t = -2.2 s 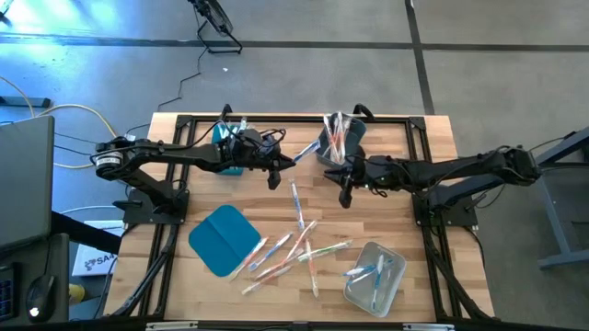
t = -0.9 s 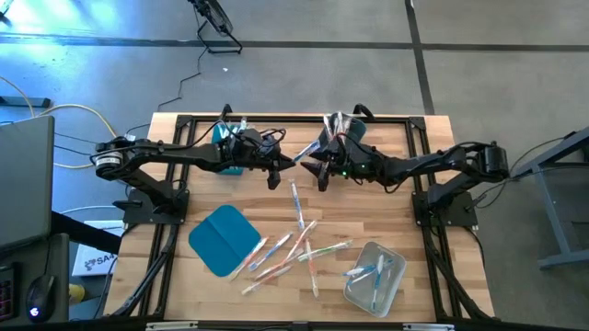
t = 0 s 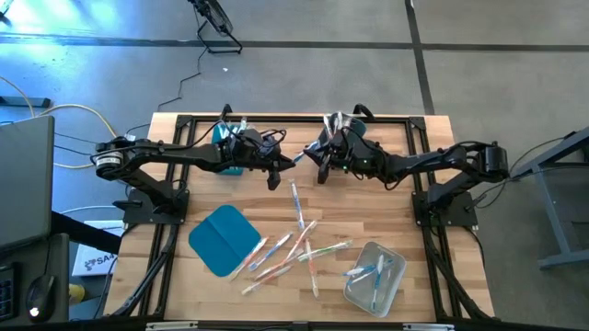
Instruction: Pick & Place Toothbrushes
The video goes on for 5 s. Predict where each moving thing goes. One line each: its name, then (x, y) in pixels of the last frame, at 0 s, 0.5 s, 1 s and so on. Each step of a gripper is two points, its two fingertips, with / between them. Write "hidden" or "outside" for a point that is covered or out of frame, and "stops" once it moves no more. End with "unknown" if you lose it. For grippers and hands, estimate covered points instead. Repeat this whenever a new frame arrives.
wrapped blue toothbrush: (305, 154) (305, 154) (305, 155) (305, 155) (306, 159) (337, 176) (360, 222) (369, 248) (375, 270) (374, 275) (374, 277)
robot's left gripper: (295, 163)/(295, 164) (295, 163)/(295, 164) (293, 159)/(295, 165) (294, 156)/(296, 164) (286, 152)/(288, 161) (260, 155)/(262, 164) (255, 159)/(257, 167) stops
robot's right gripper: (304, 150)/(306, 148) (304, 152)/(304, 151) (303, 153)/(304, 152) (304, 152)/(304, 152) (309, 153)/(309, 152) (340, 165)/(340, 164) (361, 206)/(361, 205) (372, 244)/(372, 244) (373, 261)/(375, 260) (372, 262)/(377, 260) (370, 249)/(372, 248)

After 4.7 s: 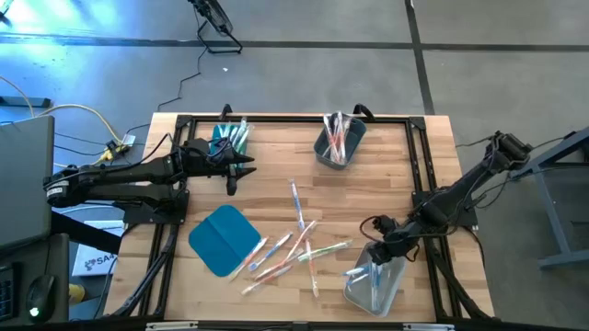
robot's left gripper: (254, 160)/(256, 168) (254, 160)/(256, 168) (254, 160)/(256, 168) (254, 160)/(256, 168) (254, 160)/(256, 168) (255, 162)/(257, 169) (256, 167)/(258, 174) (257, 170)/(259, 177) (273, 177)/(274, 186) (285, 176)/(284, 185) (291, 180)/(291, 184)
robot's right gripper: (374, 261)/(378, 259) (362, 234)/(364, 232) (347, 197)/(347, 195) (337, 178)/(337, 175) (324, 171)/(323, 168) (321, 161)/(321, 157) (321, 162)/(322, 159) (322, 164)/(322, 160) (326, 154)/(326, 151) (327, 160)/(327, 158) (333, 163)/(332, 160)

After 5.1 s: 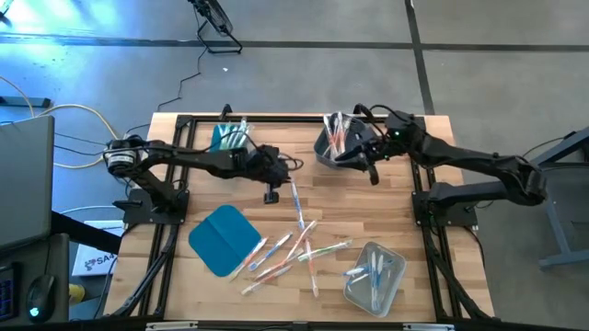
wrapped blue and white toothbrush: (298, 207) (298, 207) (298, 207) (298, 207) (298, 207) (289, 210) (281, 212) stops
robot's left gripper: (291, 179)/(291, 181) (294, 178)/(294, 178) (296, 177)/(296, 177) (302, 178)/(302, 178) (292, 180)/(292, 180) (275, 192)/(275, 192) (266, 180)/(266, 180) (260, 174)/(260, 174) (244, 184)/(244, 184) (264, 184)/(264, 184) (269, 188)/(268, 189)
robot's right gripper: (336, 164)/(335, 160) (341, 182)/(339, 179) (343, 177)/(342, 175) (348, 171)/(348, 170) stops

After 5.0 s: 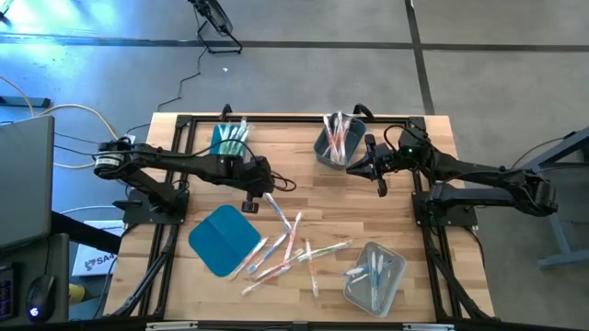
robot's left gripper: (269, 188)/(268, 189) (272, 188)/(270, 198) (273, 197)/(269, 207) (273, 201)/(270, 211) (273, 201)/(270, 211) (269, 203)/(268, 208) (272, 203)/(271, 207) (272, 203)/(271, 207) (273, 205)/(272, 205) (264, 208)/(264, 208) (261, 200)/(261, 201)

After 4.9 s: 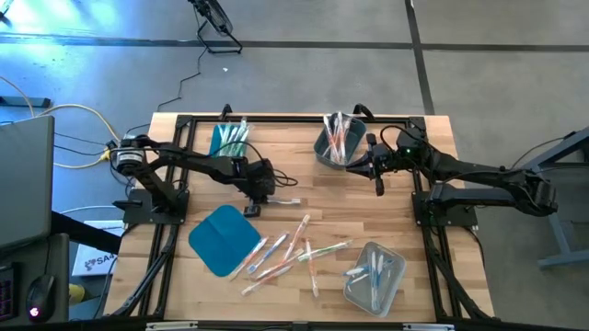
wrapped blue and white toothbrush: (276, 201) (271, 196) (279, 185) (279, 165) (271, 164) (267, 161) (267, 156) stops
robot's left gripper: (263, 202)/(263, 203) (263, 197)/(263, 198) (269, 187)/(269, 188) (270, 170)/(270, 171) (268, 170)/(268, 171) (262, 166)/(263, 167) (264, 160)/(264, 162) (264, 160)/(264, 162) stops
robot's right gripper: (346, 169)/(346, 167) (346, 169)/(346, 167) (346, 169)/(346, 168) (346, 170)/(346, 169) (346, 170)/(346, 169) (336, 173)/(336, 171) (320, 158)/(320, 156) (297, 161)/(299, 150) (281, 160)/(282, 148) (275, 158)/(276, 145) (275, 157)/(276, 146)

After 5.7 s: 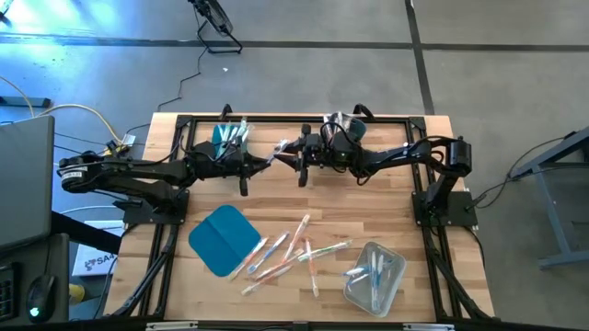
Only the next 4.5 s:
wrapped blue and white toothbrush: (272, 157) (272, 158) (272, 158) (272, 158) (290, 160) (312, 163) (331, 188) (350, 229) (366, 266) (370, 277)
robot's left gripper: (270, 162)/(271, 164) (270, 162)/(271, 164) (270, 161)/(271, 164) (270, 158)/(271, 168) (269, 161)/(271, 171) (268, 164)/(269, 173) (267, 166)/(268, 176) (266, 165)/(267, 174) (267, 161)/(269, 170) (267, 154)/(269, 163)
robot's right gripper: (275, 155)/(276, 150) (276, 153)/(276, 152) (276, 153)/(276, 152) (276, 153)/(276, 152) (276, 153)/(276, 153) (297, 153)/(297, 153) (343, 171)/(343, 171) (359, 216)/(359, 216) (359, 253)/(360, 253) (366, 266)/(367, 266)

